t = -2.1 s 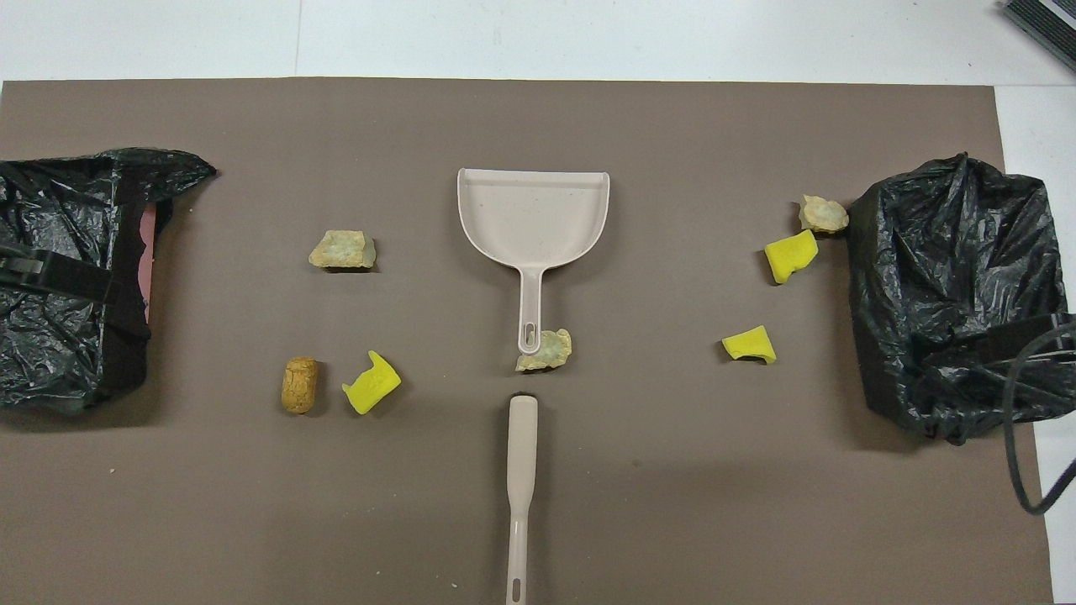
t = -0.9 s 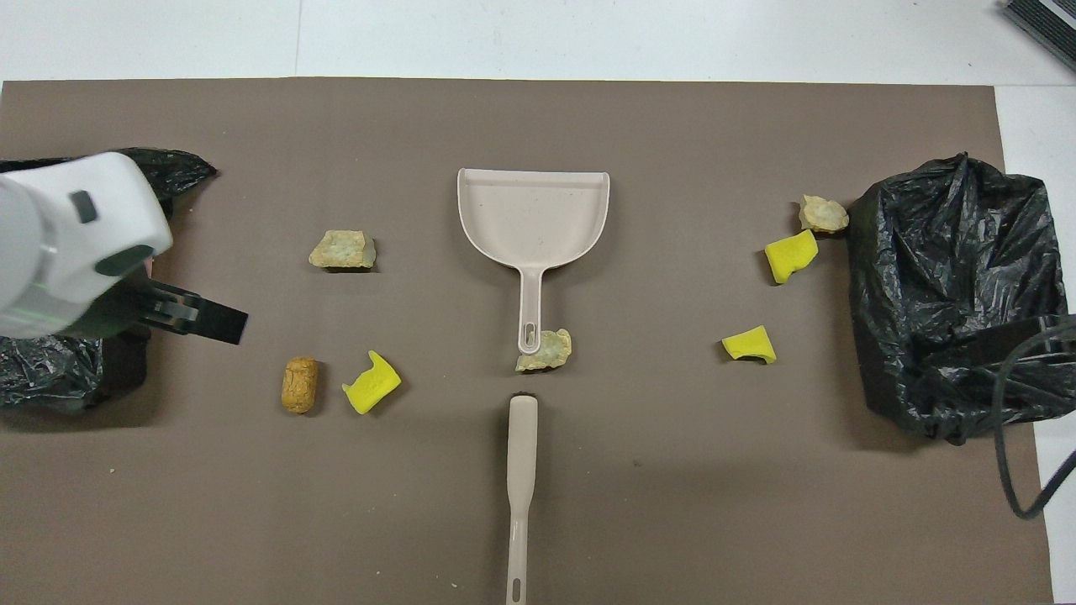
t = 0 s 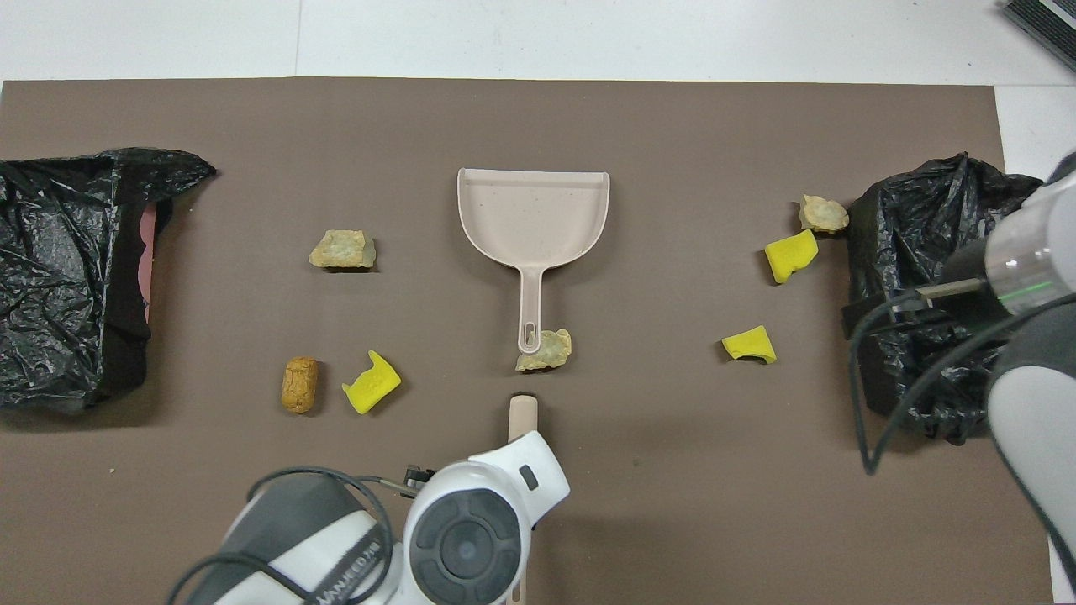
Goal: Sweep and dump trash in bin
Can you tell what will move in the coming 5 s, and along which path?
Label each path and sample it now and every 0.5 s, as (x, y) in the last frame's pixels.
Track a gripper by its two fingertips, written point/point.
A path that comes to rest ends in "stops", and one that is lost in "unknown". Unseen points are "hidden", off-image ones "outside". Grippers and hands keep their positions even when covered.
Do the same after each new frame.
beige dustpan: (533, 235) (533, 235) (533, 235) (533, 235) (533, 235) (520, 240) (501, 246) (476, 283) (470, 328) (499, 352) (493, 355)
beige hand brush: (521, 496) (521, 496) (520, 495) (498, 485) (410, 438) (310, 402) (231, 388) (208, 396) (217, 410) (235, 412) (298, 418)
brown nugget: (299, 385) (299, 385) (299, 385) (299, 385) (299, 385) (299, 385) (299, 385) (299, 385) (299, 385) (300, 385) (333, 381)
yellow and green sponge piece: (372, 385) (372, 385) (372, 385) (372, 385) (372, 385) (372, 385) (372, 385) (372, 385) (391, 391) (430, 402) (435, 405)
robot's left gripper: (508, 497)/(438, 479) (541, 550)/(476, 537) (523, 547)/(489, 540) (503, 543)/(485, 539) (402, 490)/(384, 484) (288, 435)/(267, 434) (224, 430)/(203, 432) (219, 445)/(199, 449) (226, 455)/(207, 458) (241, 455)/(222, 459) (309, 459)/(291, 462)
robot's right gripper: (932, 314)/(846, 325) (782, 301)/(704, 306) (661, 300)/(590, 301) (567, 296)/(505, 294) (550, 299)/(505, 298) (547, 315)/(526, 315) (565, 314)/(543, 323) (580, 320)/(568, 341) (559, 351)/(553, 372) (587, 352)/(584, 372) (577, 357)/(575, 378)

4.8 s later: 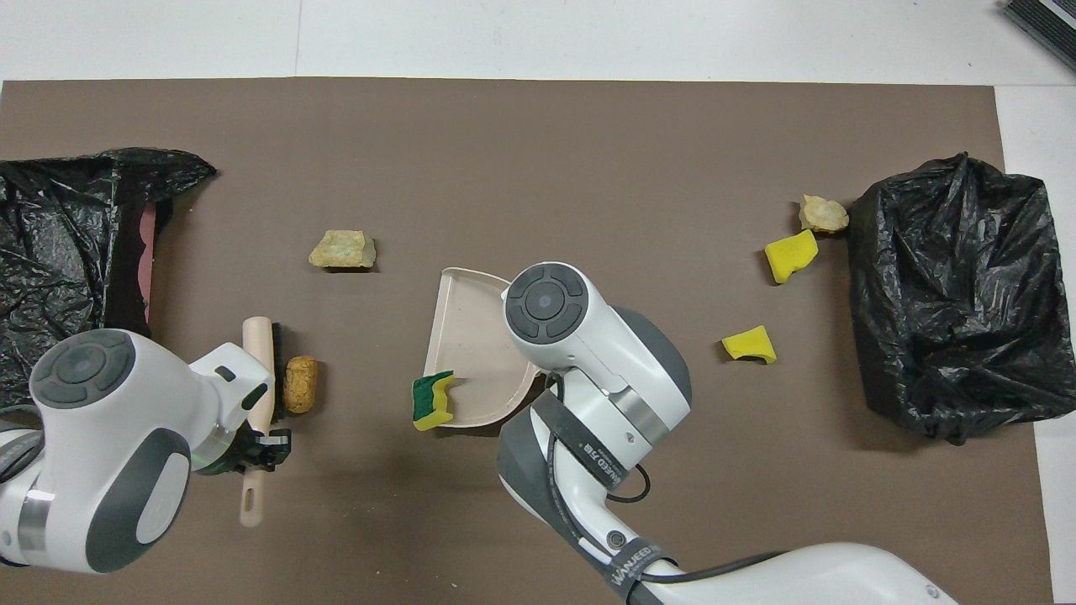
beige dustpan: (499, 353) (479, 359) (475, 360) (473, 361) (473, 361) (474, 360) (477, 355) (466, 337) (473, 321) (551, 288) (699, 271)
beige hand brush: (257, 417) (381, 421) (390, 388) (327, 307) (275, 250) (288, 300) (341, 354) (360, 351) (347, 352) (391, 434) (477, 519)
brown nugget: (301, 385) (400, 373) (433, 368) (434, 365) (434, 365) (435, 363) (440, 360) (439, 349) (446, 333) (521, 305) (671, 293)
yellow and green sponge piece: (432, 402) (442, 412) (462, 410) (467, 407) (469, 406) (470, 404) (472, 400) (461, 383) (465, 365) (545, 339) (702, 325)
pale bread chunk: (343, 250) (343, 250) (343, 250) (343, 250) (345, 254) (371, 293) (423, 326) (438, 309) (453, 291) (526, 260) (671, 244)
robot's left gripper: (270, 461)/(250, 464) (400, 461)/(383, 464) (419, 431)/(400, 433) (318, 356)/(300, 353) (242, 290)/(227, 281) (239, 325)/(227, 314) (318, 404)/(307, 395) (363, 403)/(348, 397) (344, 400)/(326, 400) (401, 486)/(381, 487) (484, 571)/(465, 571)
robot's right gripper: (585, 352)/(582, 373) (565, 360)/(563, 381) (565, 359)/(563, 380) (567, 356)/(565, 377) (568, 356)/(566, 377) (569, 355)/(567, 376) (572, 351)/(570, 372) (565, 337)/(561, 357) (569, 323)/(564, 343) (658, 287)/(656, 309) (814, 258)/(816, 282)

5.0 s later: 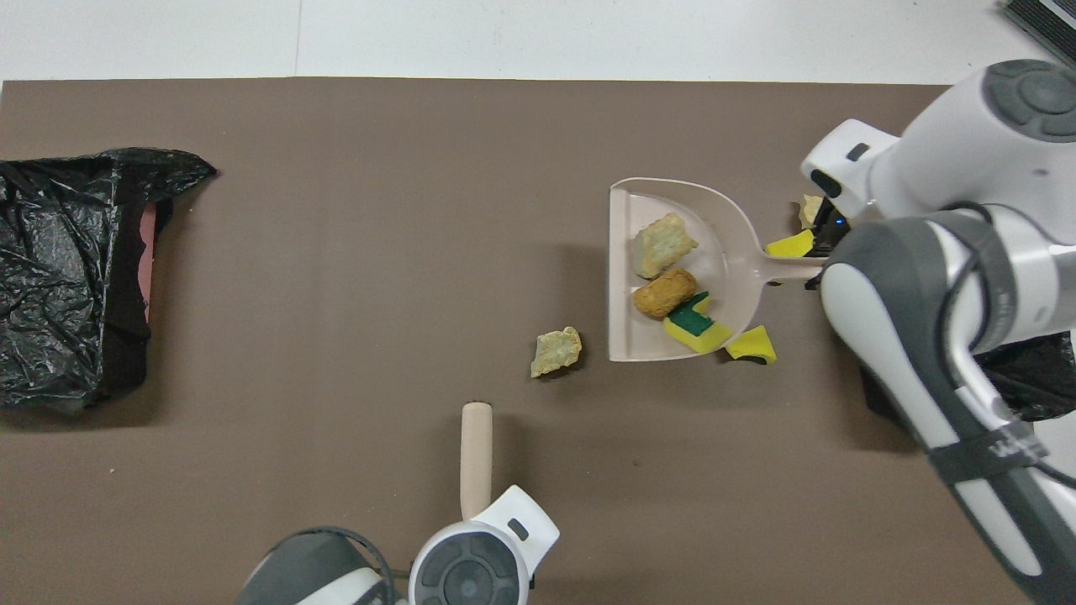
beige dustpan: (693, 271) (854, 289) (987, 300) (1048, 267) (1065, 263) (1071, 254) (1022, 251) (936, 247) (815, 236) (712, 222) (621, 220)
beige hand brush: (476, 518) (504, 547) (522, 564) stops
brown nugget: (666, 292) (822, 312) (952, 322) (1016, 287) (967, 282) (938, 278) hidden hidden (935, 277) stops
yellow and green sponge piece: (696, 324) (862, 343) (999, 353) (1050, 320) (1024, 314) (986, 306) hidden hidden (979, 304) stops
pale bread chunk: (666, 244) (816, 262) (944, 271) (1009, 241) (975, 239) (974, 247) hidden hidden (977, 249) stops
robot's left gripper: (481, 568)/(462, 568) outside outside outside (548, 522)/(478, 522) (378, 362)/(303, 353) (241, 300)/(155, 285) (143, 299)/(46, 278) (136, 296)/(39, 276) stops
robot's right gripper: (808, 259)/(810, 282) (966, 252)/(972, 276) outside outside outside outside outside outside (918, 250)/(911, 273) (778, 276)/(761, 292) (648, 313)/(625, 317)

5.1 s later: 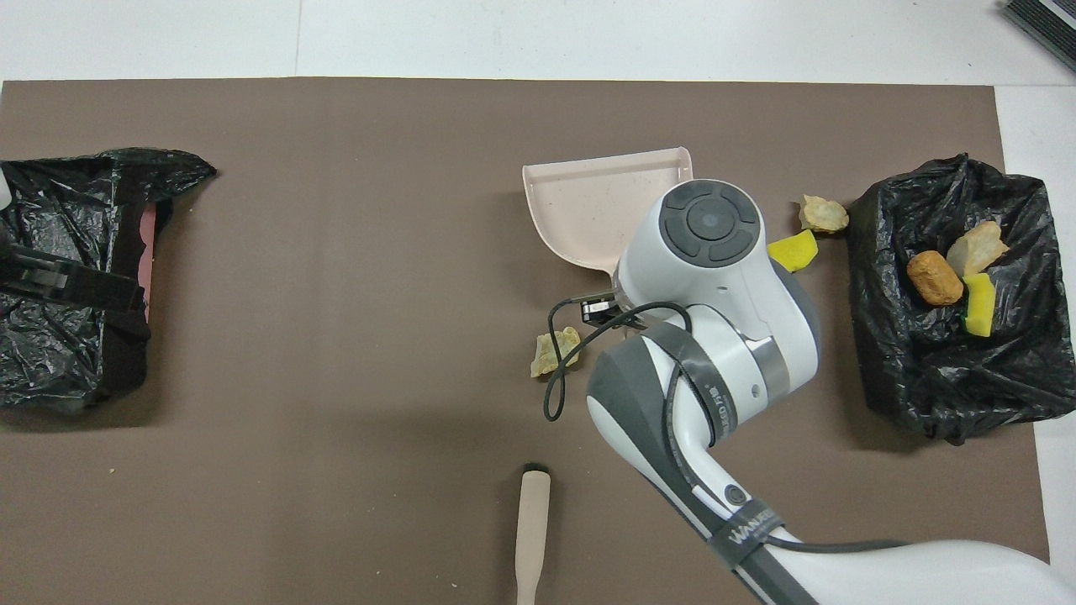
beige dustpan: (614, 222) (552, 237) stops
beige hand brush: (530, 563) (530, 563) (530, 563) (530, 563) (530, 563) (530, 563) (530, 563) (530, 563) (538, 560) (620, 513) (719, 442)
robot's left gripper: (128, 296)/(31, 275) (127, 299)/(30, 278) (129, 299)/(32, 278) (140, 298)/(44, 275) (302, 271)/(215, 251) (465, 272)/(389, 264) (497, 265)/(426, 258) (550, 315)/(485, 303) (571, 301)/(509, 300) (558, 298)/(533, 297) (552, 303)/(532, 302)
robot's right gripper: (638, 315)/(616, 318) (557, 319)/(536, 319) (579, 305)/(520, 303) (583, 388)/(514, 386) (555, 507)/(484, 504) (559, 597)/(488, 595) outside outside outside (594, 581)/(577, 575) (722, 495)/(703, 490)

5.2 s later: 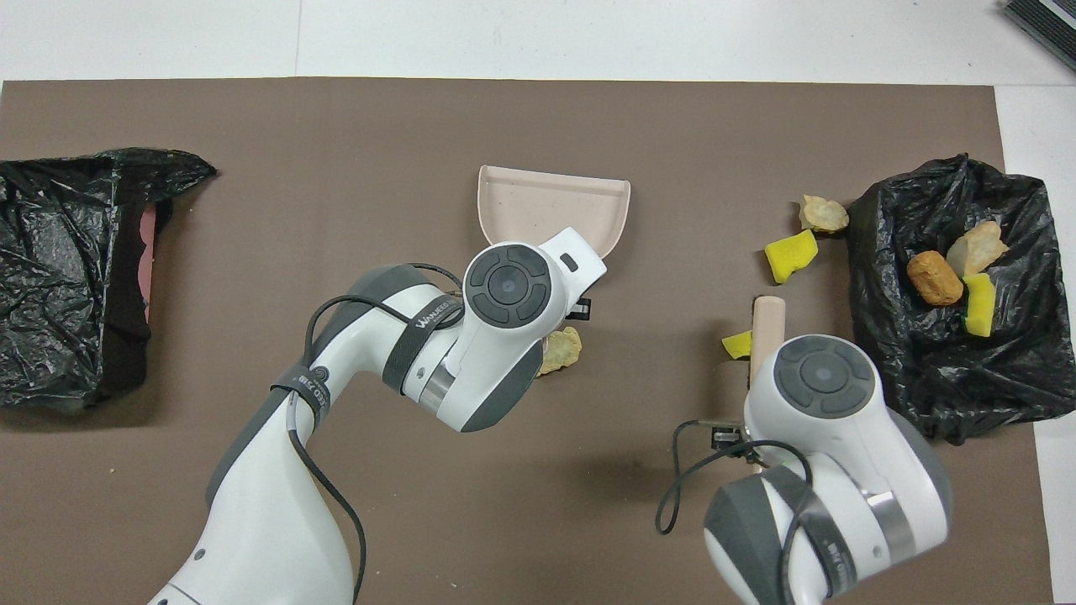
beige dustpan: (550, 234) (550, 230) (499, 235) (463, 296) (445, 342) (442, 364) (462, 369) stops
beige hand brush: (762, 408) (845, 323) (849, 286) (815, 291) (727, 308) (810, 268) (834, 256) (763, 284) (748, 287) (792, 267) (773, 275)
small striped croissant piece: (822, 213) (822, 213) (822, 213) (822, 215) (822, 218) hidden (822, 218) hidden hidden (755, 239) (728, 248)
yellow sponge piece: (790, 255) (790, 255) (790, 255) (771, 262) (690, 306) stops
robot's left gripper: (554, 306)/(526, 304) (545, 305)/(525, 303) (456, 304)/(436, 293) (376, 338)/(364, 319) (352, 376)/(345, 355) (346, 392)/(341, 371) (377, 409)/(369, 388) stops
robot's right gripper: (767, 458)/(747, 455) (857, 371)/(837, 371) (864, 332)/(845, 333) (828, 330)/(811, 332) (748, 349)/(731, 355) (837, 308)/(818, 312) (854, 294)/(835, 296) (796, 315)/(779, 318) (749, 341)/(732, 345) (829, 295)/(811, 302) (811, 305)/(795, 312)

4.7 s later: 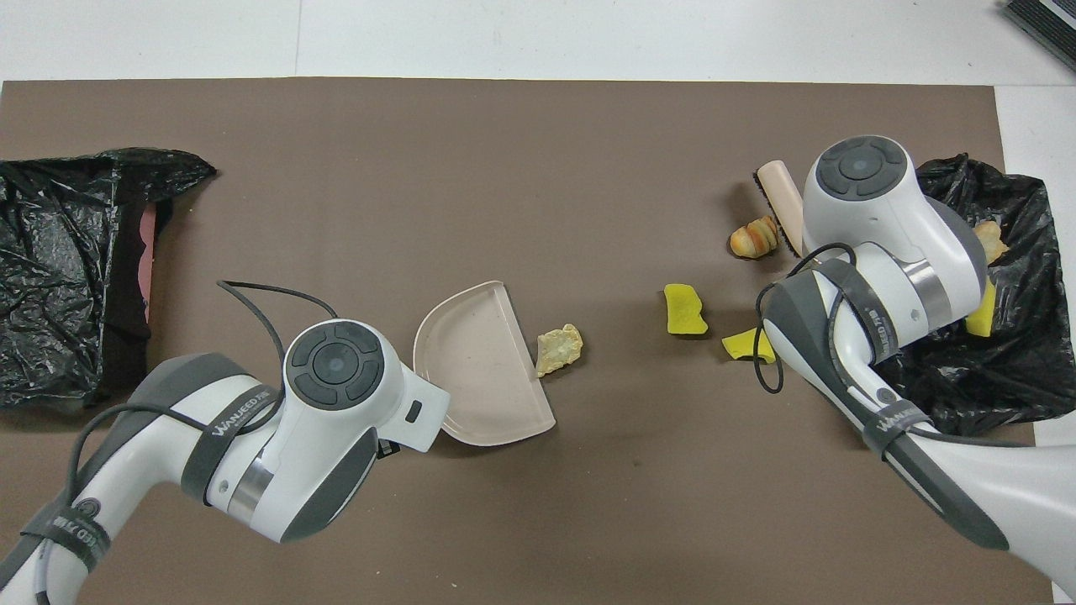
beige dustpan: (469, 373) (469, 373) (469, 373) (469, 373) (471, 372) (482, 373) (498, 377) (506, 380) (505, 380) (499, 378) (488, 381)
beige hand brush: (814, 259) (748, 285) (657, 328) (576, 365) (598, 358) (705, 374) (781, 393) (773, 401) (688, 408) (602, 423) (582, 429)
pale yellowish food scrap: (558, 350) (558, 350) (558, 350) (539, 391) (531, 408) (540, 409) (555, 413) (563, 415) (562, 415) (537, 417) (500, 425)
small striped croissant piece: (755, 239) (711, 255) (621, 300) (528, 342) (495, 355) (503, 355) (517, 358) (525, 361) (524, 361) (501, 362) (473, 365)
yellow sponge piece: (684, 309) (684, 309) hidden hidden hidden (641, 353) (641, 353) (641, 353) (610, 363) (546, 378) (508, 387)
small yellow sponge wedge: (750, 344) hidden hidden (750, 344) hidden (750, 344) (750, 344) (728, 340) (651, 340) (560, 352) (524, 364)
robot's left gripper: (379, 414)/(372, 393) (380, 414)/(373, 393) (380, 414)/(373, 393) (380, 414)/(373, 393) (381, 413)/(373, 392) (390, 409)/(382, 388) (417, 417)/(410, 395) (416, 417)/(409, 396) (415, 417)/(408, 396) (410, 414)/(404, 393) (394, 399)/(392, 378)
robot's right gripper: (840, 291)/(823, 298) (779, 315)/(764, 322) (683, 361)/(669, 370) (594, 416)/(580, 425) (607, 403)/(590, 409) (717, 421)/(698, 422) (793, 440)/(774, 437) (801, 454)/(783, 453) (704, 457)/(687, 459) (594, 473)/(578, 476) (584, 482)/(567, 485)

